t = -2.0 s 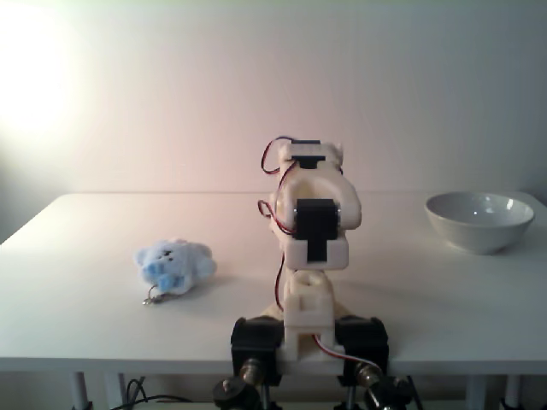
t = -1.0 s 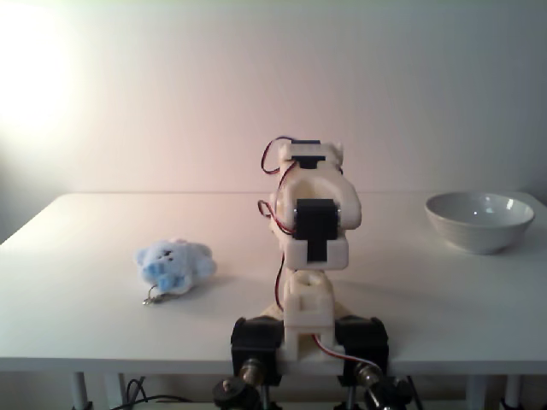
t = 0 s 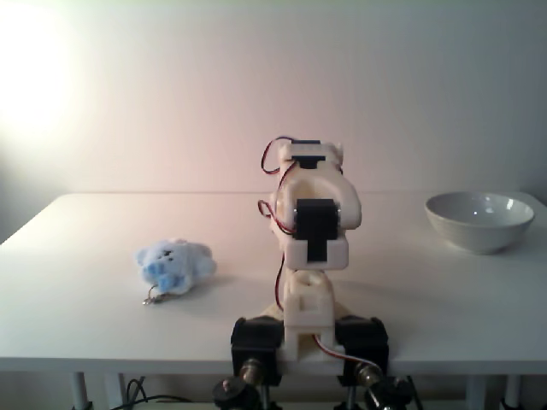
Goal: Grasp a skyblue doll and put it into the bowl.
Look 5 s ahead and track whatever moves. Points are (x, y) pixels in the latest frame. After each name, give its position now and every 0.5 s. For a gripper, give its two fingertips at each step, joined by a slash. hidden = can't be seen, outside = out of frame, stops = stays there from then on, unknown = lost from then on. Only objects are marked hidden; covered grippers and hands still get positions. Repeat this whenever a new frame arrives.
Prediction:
white robot gripper: (295, 255)/(303, 255) (296, 244)/(304, 244) (296, 233)/(306, 233) (275, 210)/(299, 208) (203, 194)/(267, 183) (178, 156)/(249, 144) (159, 153)/(226, 145) (146, 195)/(216, 200) (143, 223)/(221, 235) (136, 242)/(217, 254) (136, 263)/(212, 270)

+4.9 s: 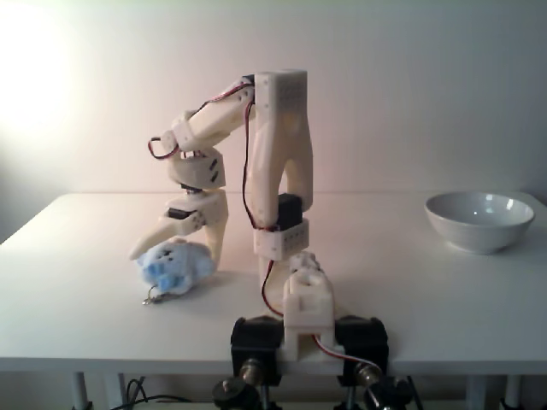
sky-blue plush doll keychain: (175, 266) (181, 267) (194, 230) (209, 183) (245, 123) (303, 78) (373, 73) (443, 118) (484, 164) (483, 182) (481, 180)
white robot gripper: (131, 258)/(214, 270) (159, 281)/(204, 269) (178, 247)/(209, 234) (194, 198)/(217, 190) (228, 134)/(247, 130) (292, 86)/(309, 85) (367, 78)/(386, 78) (436, 125)/(457, 129) (475, 171)/(497, 179) (474, 187)/(497, 195) (461, 182)/(497, 194)

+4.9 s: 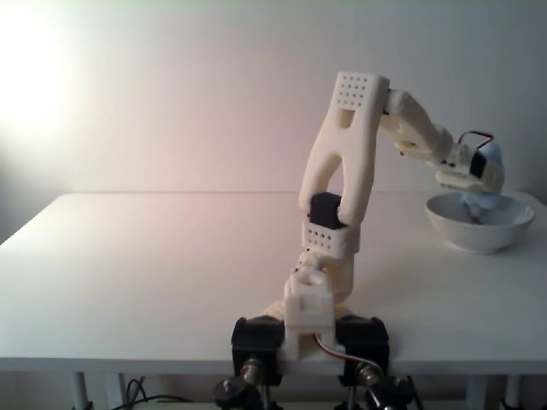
sky-blue plush doll keychain: (482, 179) (479, 180) (475, 181) (473, 180) (490, 214) stops
white robot gripper: (467, 184)/(497, 194) (436, 174)/(497, 194) (406, 164)/(497, 194) (403, 158)/(495, 190) (391, 137)/(482, 179) (369, 117)/(442, 141) (332, 112)/(387, 126) (297, 117)/(330, 127) (298, 140)/(314, 142) (295, 216)/(303, 216) (293, 241)/(301, 241)

